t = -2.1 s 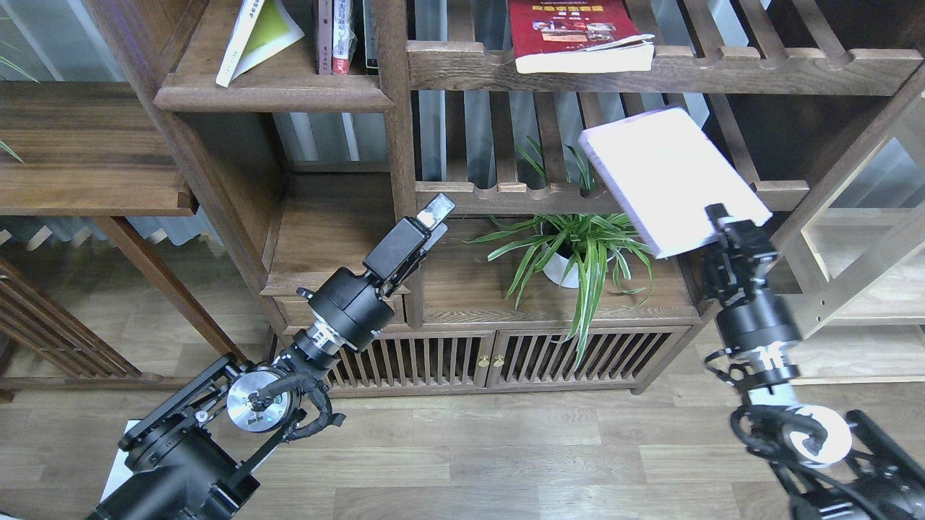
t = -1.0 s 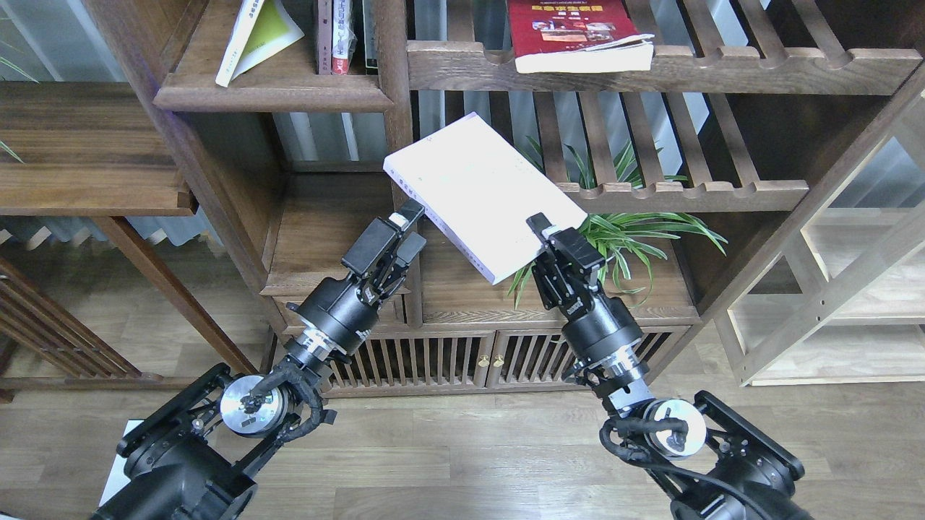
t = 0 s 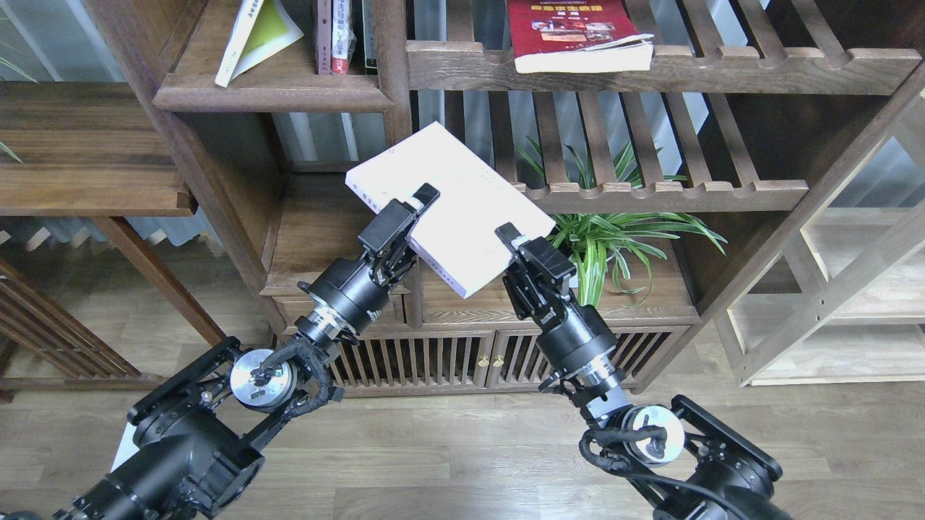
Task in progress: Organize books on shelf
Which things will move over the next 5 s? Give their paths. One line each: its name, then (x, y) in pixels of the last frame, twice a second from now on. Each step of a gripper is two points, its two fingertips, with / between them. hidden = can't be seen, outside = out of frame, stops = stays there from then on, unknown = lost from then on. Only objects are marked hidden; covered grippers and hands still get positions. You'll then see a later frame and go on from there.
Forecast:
white book: (451, 208) (446, 206) (445, 199) (448, 196) (460, 200) (467, 192) (442, 178) (346, 120) (231, 47) (137, 9) (50, 0)
robot's left gripper: (417, 187)/(466, 226) (432, 183)/(466, 210) (450, 187)/(462, 197) (459, 195)/(461, 196) (467, 199)/(468, 200) (492, 193)/(493, 195) (462, 192)/(463, 195) (379, 127)/(380, 129) (242, 38)/(242, 38) outside outside
robot's right gripper: (496, 231)/(494, 232) (491, 230)/(489, 231) (490, 228)/(487, 229) (495, 226)/(485, 231) (515, 215)/(476, 235) (575, 190)/(529, 205) (604, 177)/(555, 189) (609, 170)/(561, 183) (613, 164)/(564, 178) (606, 167)/(557, 182) (592, 164)/(543, 182)

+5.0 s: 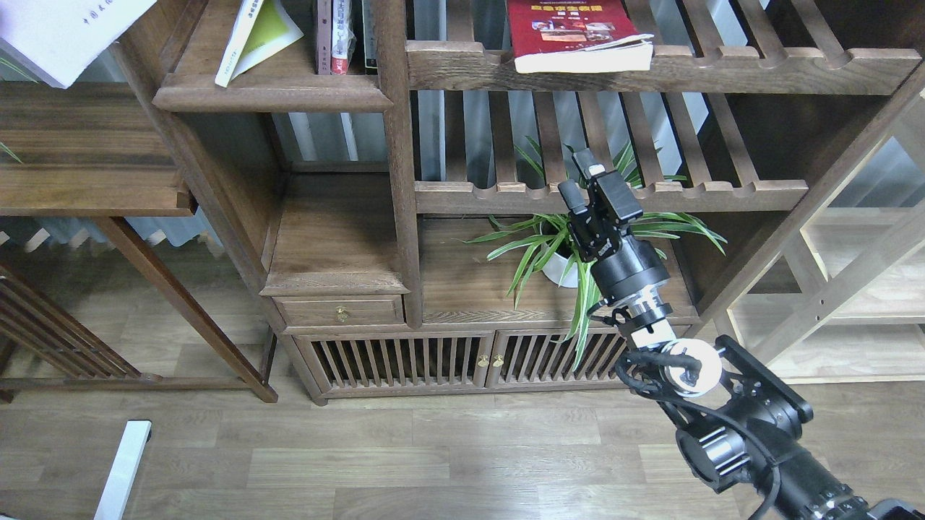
white book: (51, 0) (61, 0) (112, 0) (127, 0) (147, 0) hidden hidden hidden (227, 4) (224, 15) (231, 17)
robot's right gripper: (592, 166)/(543, 183) (605, 159)/(556, 177) (649, 152)/(599, 172) (672, 156)/(620, 175) stops

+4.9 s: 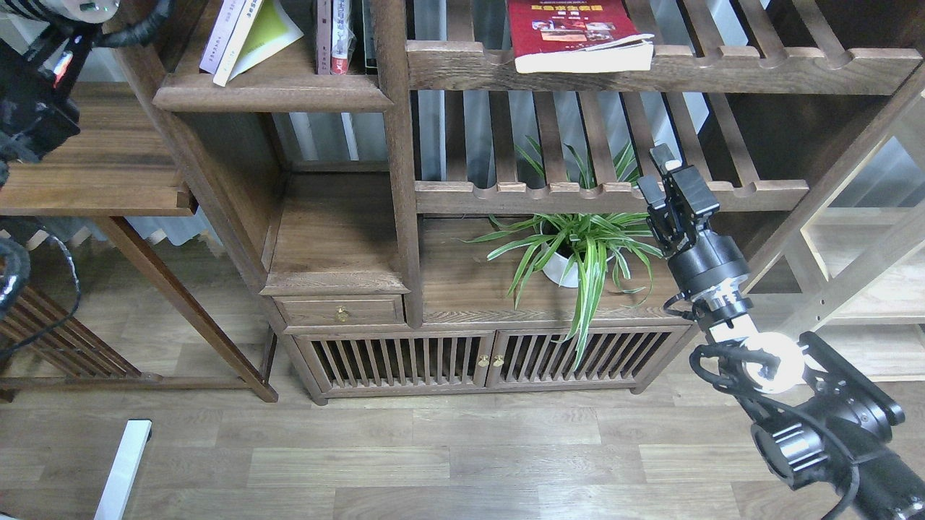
robot's left gripper: outside outside outside outside outside/(409, 46) (389, 72)/(460, 140) (409, 126)/(473, 190) (426, 131)/(490, 196) (426, 133)/(489, 197) (418, 128)/(482, 192) (417, 127)/(482, 191)
robot's right gripper: (673, 156)/(621, 176) (688, 145)/(632, 163) (737, 119)/(669, 135) (715, 116)/(647, 136) (654, 99)/(587, 121) (618, 103)/(555, 128) (613, 86)/(551, 113) (606, 53)/(543, 83) (595, 48)/(537, 77) (587, 40)/(554, 57) (579, 42)/(570, 46)

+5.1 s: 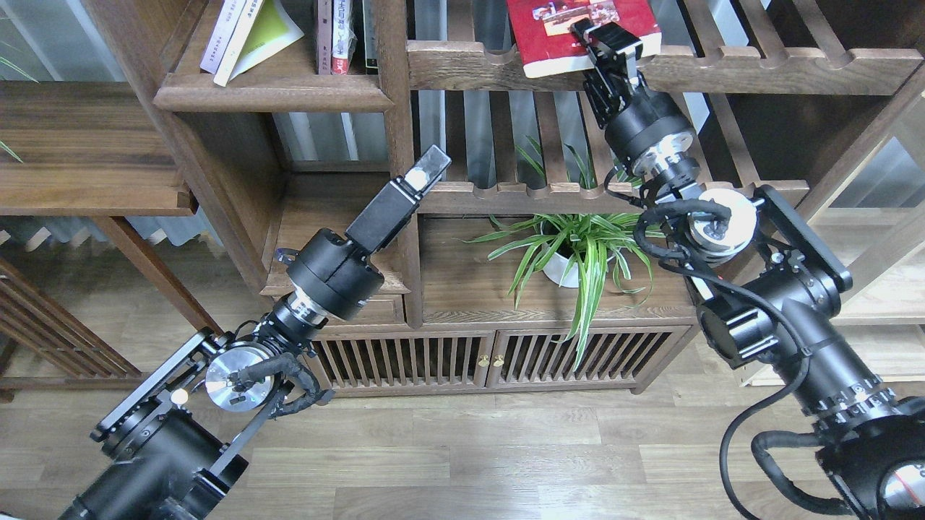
red book: (578, 14) (600, 18) (621, 22) (601, 36) (547, 50) (529, 57) (502, 86) (518, 104) (525, 118) (494, 130) (477, 147)
robot's left gripper: (417, 127)/(482, 191) (420, 130)/(483, 193) (407, 116)/(474, 178) (394, 37)/(468, 103) (404, 25)/(478, 92) (406, 42)/(473, 106) (415, 72)/(475, 134) (409, 92)/(464, 150) (403, 93)/(459, 148) (420, 118)/(472, 170) (429, 104)/(478, 152)
robot's right gripper: (579, 38)/(575, 40) (599, 30)/(596, 31) (617, 48)/(615, 49) (605, 62)/(602, 62) (547, 82)/(544, 83) (525, 94)/(523, 95) (502, 116)/(500, 117) (518, 131)/(517, 131) (538, 161)/(537, 161) (505, 161)/(504, 161) (462, 190)/(461, 191)

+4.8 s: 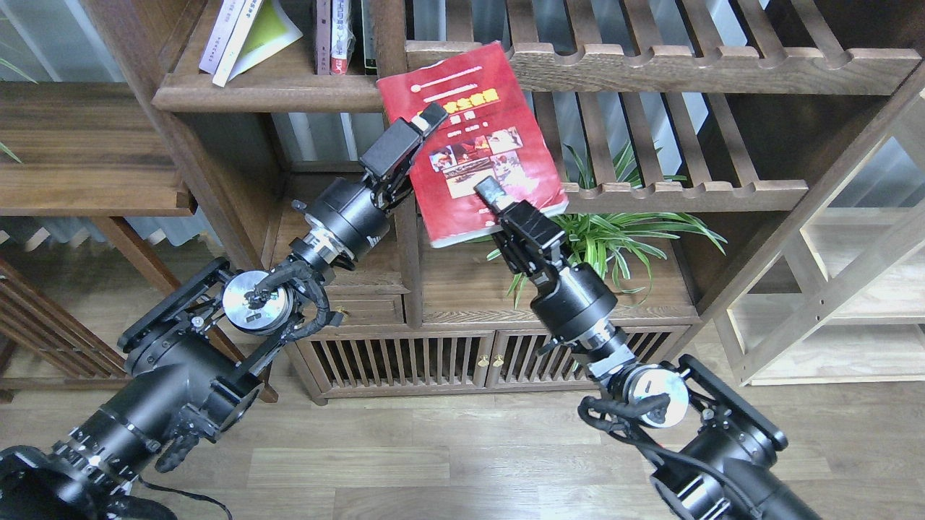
red book: (471, 144) (487, 151) (483, 148) (478, 143) (482, 129) (477, 83) (471, 36) (319, 3) (177, 0) (95, 0) (51, 0)
robot's left gripper: (421, 106)/(476, 158) (470, 140)/(488, 160) (472, 152)/(472, 152) (471, 150)/(471, 150) (492, 159)/(492, 159) (519, 132)/(519, 132) (485, 38)/(485, 38) outside outside outside outside
robot's right gripper: (480, 181)/(479, 181) (467, 191)/(466, 192) (470, 189)/(469, 190) (531, 168)/(503, 186) (595, 138)/(556, 156) (633, 141)/(594, 156) (632, 144)/(594, 159) (629, 155)/(592, 170) (628, 160)/(592, 174) (627, 163)/(592, 177) (621, 170)/(585, 183)

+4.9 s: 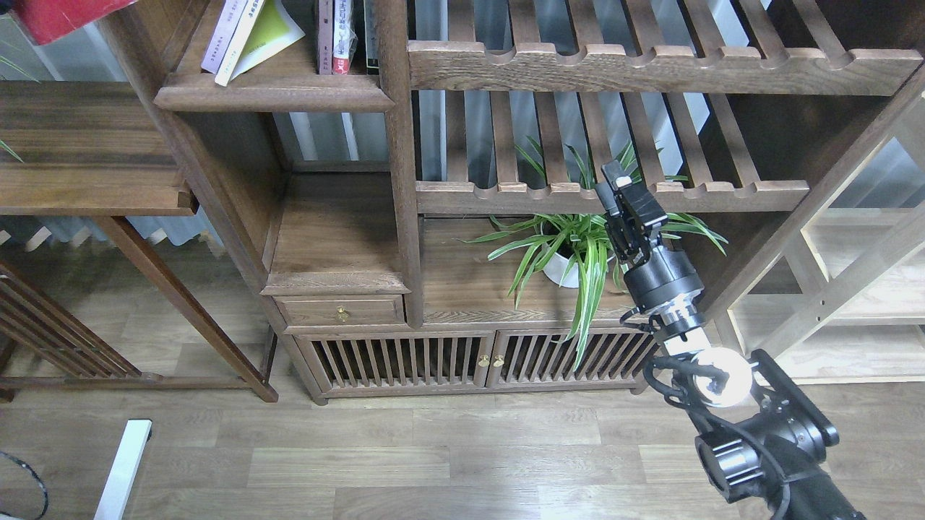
red book: (58, 0) (31, 0) hidden hidden hidden hidden hidden hidden hidden (201, 17) (201, 17)
robot's right gripper: (622, 168)/(587, 182) (622, 170)/(586, 183) (614, 176)/(578, 188) (616, 191)/(582, 203) (643, 204)/(609, 216) (661, 206)/(627, 218) (669, 210)/(634, 222) stops

